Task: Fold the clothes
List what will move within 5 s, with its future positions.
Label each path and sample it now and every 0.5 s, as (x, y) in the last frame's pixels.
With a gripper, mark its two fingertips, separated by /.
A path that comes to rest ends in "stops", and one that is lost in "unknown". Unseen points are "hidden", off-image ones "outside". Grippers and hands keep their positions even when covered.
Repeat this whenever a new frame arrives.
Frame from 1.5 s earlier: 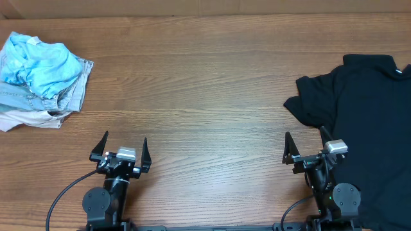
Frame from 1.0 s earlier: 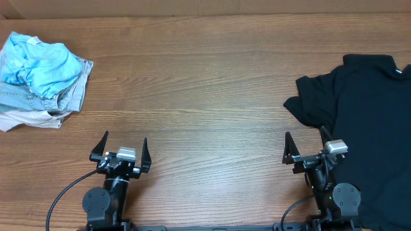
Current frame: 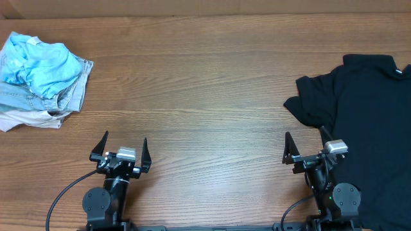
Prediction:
robot's left gripper: (108, 133)/(144, 139) (108, 133)/(144, 139) (111, 130)/(147, 136) (96, 117)/(135, 119) (112, 105)/(145, 103) (126, 104)/(156, 104) stops
robot's right gripper: (286, 135)/(319, 128) (286, 135)/(319, 128) (279, 140)/(309, 129) (281, 127)/(311, 126) (284, 83)/(313, 89) (293, 80)/(311, 85) (299, 88)/(302, 89) (324, 78)/(325, 78) (294, 83)/(305, 85) (294, 84)/(303, 85) (299, 85)/(302, 86)

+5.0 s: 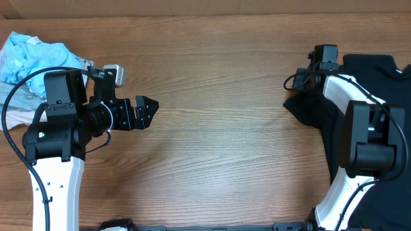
black t-shirt: (371, 133) (372, 126) (372, 118) (310, 116) (255, 135) (254, 141) (254, 140) (236, 135) (173, 122) (159, 120) (155, 121)
robot's left gripper: (126, 104)/(156, 104) (126, 104)/(156, 104) (125, 102)/(156, 102) (93, 80)/(134, 80) (67, 71)/(114, 70) (187, 71)/(188, 72) (218, 88)/(218, 88) (187, 85)/(187, 85) (99, 88)/(99, 88) (111, 55)/(111, 55) (90, 50)/(102, 50)
robot's right gripper: (299, 85)/(302, 86) (303, 89)/(303, 89) (351, 40)/(351, 41) (243, 51)/(243, 51) (167, 119)/(186, 99) (272, 64)/(297, 67) (293, 72)/(317, 81) (285, 74)/(310, 83) (280, 77)/(305, 85) (261, 100)/(282, 105) (213, 144)/(235, 149)

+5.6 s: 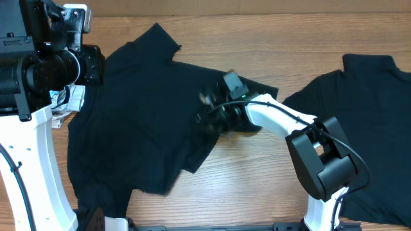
black t-shirt: (152, 118) (153, 119) (151, 119) (148, 118) (145, 117) (145, 117) (154, 120) (164, 122) (173, 124) (176, 124) (180, 124)
robot's left gripper: (92, 60)/(104, 60) (90, 61)/(106, 61) (94, 64)/(109, 64) (94, 65)/(110, 66) (93, 65)/(111, 65) (93, 68)/(112, 68) (93, 68)/(114, 68) (92, 66)/(115, 66) (123, 74)/(123, 74) (146, 84)/(146, 84) (142, 84)/(144, 84)
robot's right gripper: (189, 134)/(190, 134) (192, 129)/(197, 132) (200, 147)/(212, 150) (173, 122)/(182, 122) (192, 153)/(201, 154) (181, 146)/(193, 149) (218, 153)/(218, 153) (266, 164)/(275, 166) (263, 125)/(267, 126) (268, 97)/(270, 98) (260, 72)/(260, 73)

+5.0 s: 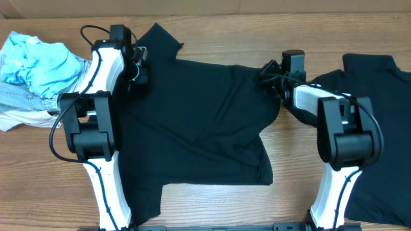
black t-shirt: (180, 124) (177, 124) (159, 111) (156, 110) (153, 109) (168, 116) (179, 121) (185, 122) (191, 123) (189, 121) (176, 119)
robot's left gripper: (142, 84)/(144, 84) (133, 81)/(133, 81) (104, 75)/(104, 75) (104, 69)/(104, 68) (88, 26)/(89, 26) (82, 16)/(84, 15) (93, 10)/(97, 10) (134, 35)/(134, 35) (155, 86)/(155, 86) (146, 102)/(146, 102) (113, 87)/(119, 86)
robot's right gripper: (260, 72)/(260, 73) (263, 55)/(268, 57) (265, 100)/(273, 104) (241, 142)/(256, 142) (232, 154)/(247, 150) (256, 155)/(256, 155) (282, 161)/(296, 162) (274, 135)/(278, 136) (280, 135)/(281, 135) (292, 138)/(299, 141) (266, 129)/(276, 132)

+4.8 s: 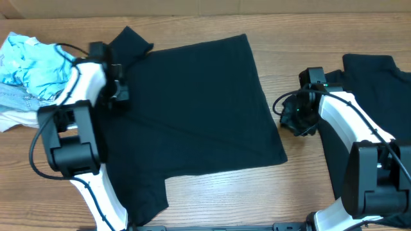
black t-shirt: (176, 119) (176, 119) (176, 119) (176, 118) (180, 115) (184, 112) stops
robot's left gripper: (120, 103)/(124, 103) (113, 41)/(116, 41) (149, 69)/(149, 69) (160, 86)/(160, 86) (179, 73)/(179, 73) (191, 60)/(191, 60) (123, 13)/(123, 13) (109, 42)/(113, 42) (100, 117)/(111, 114) (101, 158)/(115, 153) (102, 169)/(124, 159)
robot's right gripper: (282, 129)/(290, 132) (252, 125)/(257, 126) (249, 130)/(256, 131) (250, 135)/(257, 136) (249, 136)/(257, 138) (250, 136)/(258, 138) (265, 106)/(279, 109) (284, 139)/(299, 147) (286, 156)/(298, 166) (286, 161)/(293, 167) (289, 164)/(290, 164)

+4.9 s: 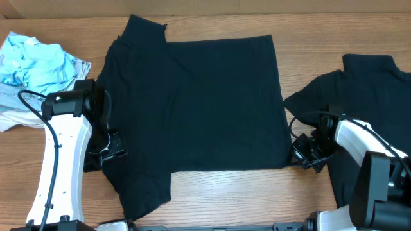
black t-shirt: (184, 112) (184, 111) (184, 110) (184, 108) (183, 103) (183, 98) (183, 95) (183, 91) (184, 87) stops
robot's left gripper: (102, 169)/(123, 161) (119, 186)/(139, 171) (111, 191)/(130, 170) (118, 197)/(130, 184) (124, 192)/(124, 192) (107, 159)/(107, 159) (104, 141)/(104, 141) (107, 121)/(107, 121) (106, 119)/(106, 119) (109, 117)/(109, 117) (112, 111)/(113, 111)
robot's right gripper: (288, 165)/(290, 166) (291, 150)/(291, 151) (290, 150)/(291, 150) (290, 149)/(290, 150) (290, 150)/(290, 150) (293, 139)/(293, 139) (290, 125)/(290, 125) (291, 118)/(291, 118) (291, 113)/(291, 113) (284, 107)/(284, 107) (283, 105)/(283, 105)

